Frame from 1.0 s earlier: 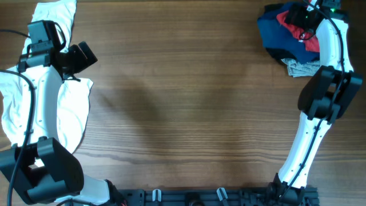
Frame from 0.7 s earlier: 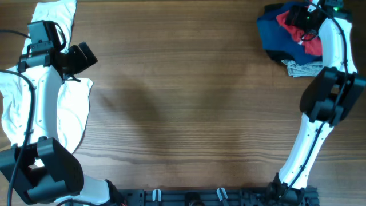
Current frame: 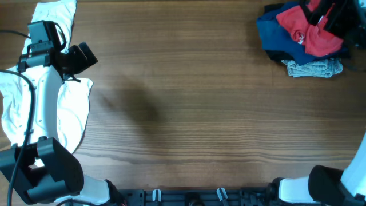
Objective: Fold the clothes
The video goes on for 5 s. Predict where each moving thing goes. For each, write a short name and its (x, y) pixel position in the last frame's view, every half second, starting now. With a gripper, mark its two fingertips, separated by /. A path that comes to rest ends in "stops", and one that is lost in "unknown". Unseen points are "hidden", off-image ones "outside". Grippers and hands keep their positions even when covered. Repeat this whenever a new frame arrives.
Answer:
robot's left gripper: (67, 73)/(92, 57) (67, 73)/(92, 57) (68, 73)/(92, 57) (68, 72)/(92, 57) (68, 72)/(92, 57) (68, 72)/(92, 57) (62, 60)/(87, 44) (59, 62)/(90, 53) (78, 102)/(107, 98) (77, 104)/(107, 102) (86, 112)/(113, 107)
robot's right gripper: (301, 0)/(328, 15) outside/(328, 1) (275, 48)/(310, 46) (258, 105)/(286, 103) stops

